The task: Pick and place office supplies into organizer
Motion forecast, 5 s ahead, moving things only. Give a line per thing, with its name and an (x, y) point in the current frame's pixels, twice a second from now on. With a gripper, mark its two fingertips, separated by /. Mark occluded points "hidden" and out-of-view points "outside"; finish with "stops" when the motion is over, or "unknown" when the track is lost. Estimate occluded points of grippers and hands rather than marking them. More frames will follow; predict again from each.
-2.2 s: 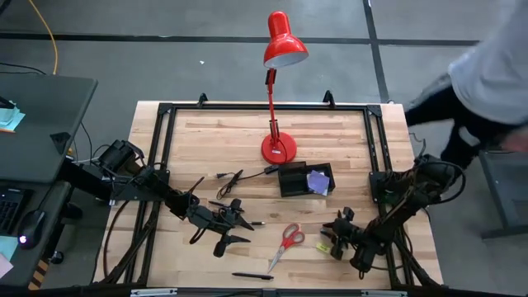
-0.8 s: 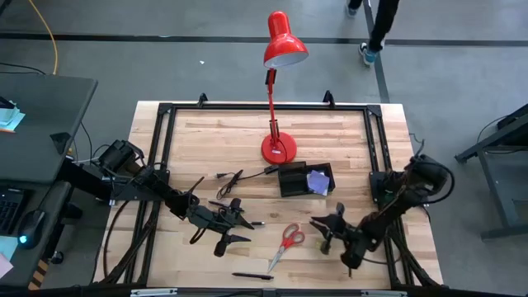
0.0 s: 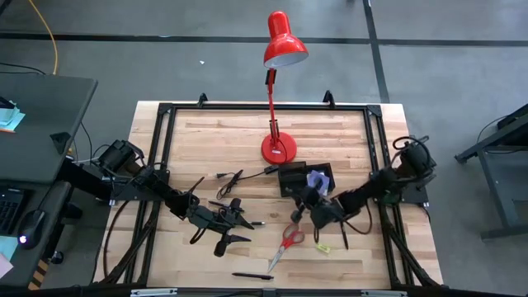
robot's left gripper: (254, 230)/(251, 241) (254, 230)/(251, 241) (254, 230)/(251, 241) (254, 230)/(251, 241) (254, 230)/(251, 241) (250, 211)/(251, 220) (243, 216)/(245, 222) (229, 228)/(230, 234) (217, 218)/(219, 222) (215, 223)/(216, 228) (215, 223)/(216, 228)
robot's right gripper: (287, 190)/(288, 188) (288, 185)/(289, 183) (287, 185)/(289, 183) (286, 188)/(289, 183) (279, 196)/(282, 190) (282, 210)/(284, 204) (283, 215)/(285, 208) (283, 208)/(285, 202) (282, 213)/(284, 206) stops

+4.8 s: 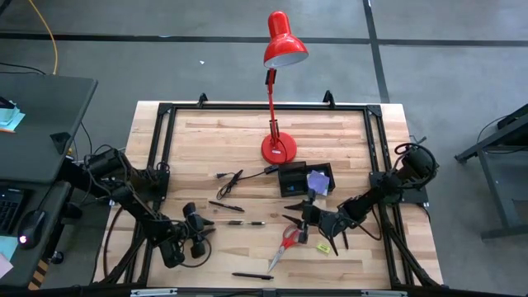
robot's left gripper: (214, 223)/(215, 229) (216, 222)/(217, 227) (219, 223)/(219, 225) (211, 207)/(215, 217) (210, 206)/(213, 215) (214, 219)/(215, 230) (209, 221)/(206, 232) (212, 210)/(211, 220) (214, 204)/(214, 213) stops

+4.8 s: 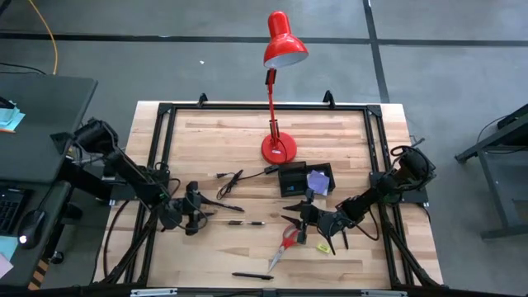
pale paper clip: (215, 211) (215, 211) (215, 211) (215, 211) (223, 207) (245, 203) (271, 198) (287, 192) (292, 189) stops
robot's left gripper: (214, 204)/(214, 214) (215, 203)/(215, 213) (215, 205)/(215, 212) (215, 210)/(215, 210) (221, 205)/(221, 205) (242, 201)/(242, 201) (269, 197)/(269, 197) (287, 185)/(287, 185) (288, 187)/(288, 188) (287, 184)/(288, 192) (285, 208)/(285, 212)
robot's right gripper: (281, 216)/(283, 209) (281, 215)/(283, 209) (281, 215)/(283, 208) (281, 215)/(283, 208) (281, 214)/(283, 207) (286, 215)/(288, 208) (291, 220)/(294, 212) (298, 231)/(300, 223) stops

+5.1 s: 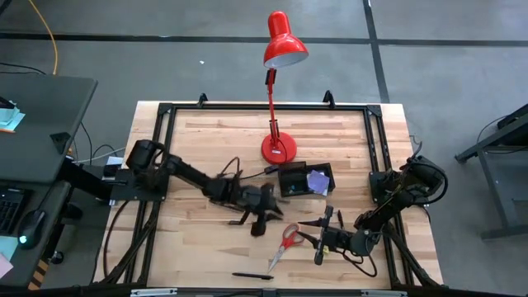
robot's left gripper: (283, 217)/(283, 220) (265, 224)/(264, 227) (230, 202)/(229, 204) (222, 204)/(220, 209) (224, 202)/(218, 214) stops
robot's right gripper: (296, 231)/(298, 223) (295, 230)/(297, 222) (278, 231)/(279, 223) (252, 230)/(253, 222) (253, 226)/(253, 219) (250, 226)/(250, 218) (249, 225)/(250, 213) (250, 227)/(250, 217) (251, 224)/(252, 217) (250, 221)/(250, 219) (248, 219)/(248, 218)

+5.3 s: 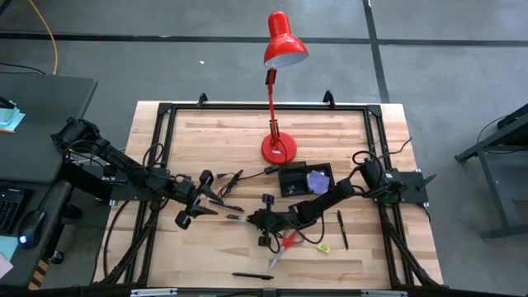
clear pen with black grip: (244, 219) (245, 222) (250, 217) (251, 208) (248, 208) (244, 208) (239, 203) (234, 197) stops
robot's left gripper: (223, 203)/(218, 213) (223, 203)/(218, 213) (223, 201)/(219, 212) (224, 199)/(220, 210) (226, 193)/(223, 203) (225, 192)/(222, 203) (225, 192)/(221, 202) (224, 191)/(221, 202) (223, 189)/(220, 199) stops
robot's right gripper: (247, 219)/(247, 219) (248, 222)/(248, 221) (253, 219)/(253, 218) (257, 211)/(258, 210) (253, 211)/(253, 210) (249, 212)/(250, 211) (245, 207)/(245, 207) (238, 199)/(238, 198) stops

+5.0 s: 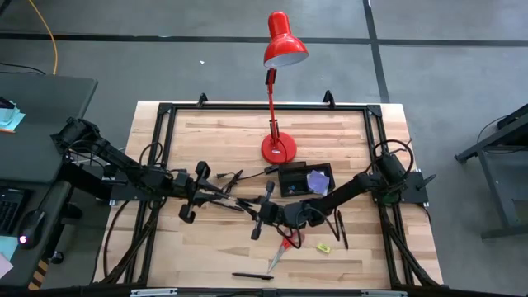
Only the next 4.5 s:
clear pen with black grip: (231, 198) (232, 199) (234, 199) (241, 185) (256, 173) (271, 161) (278, 159) (282, 163) (287, 166) (290, 170)
robot's left gripper: (223, 192)/(222, 196) (223, 193)/(222, 196) (224, 192)/(223, 194) (234, 178)/(234, 181) (259, 162)/(259, 165) (275, 150)/(275, 153) (276, 154)/(277, 157) (278, 157)/(279, 160) (287, 159)/(287, 161) (286, 158)/(287, 165)
robot's right gripper: (237, 202)/(237, 200) (239, 208)/(241, 203) (250, 225)/(254, 214) (271, 234)/(277, 224) (291, 246)/(296, 238) (293, 248)/(297, 242) (292, 247)/(297, 240) stops

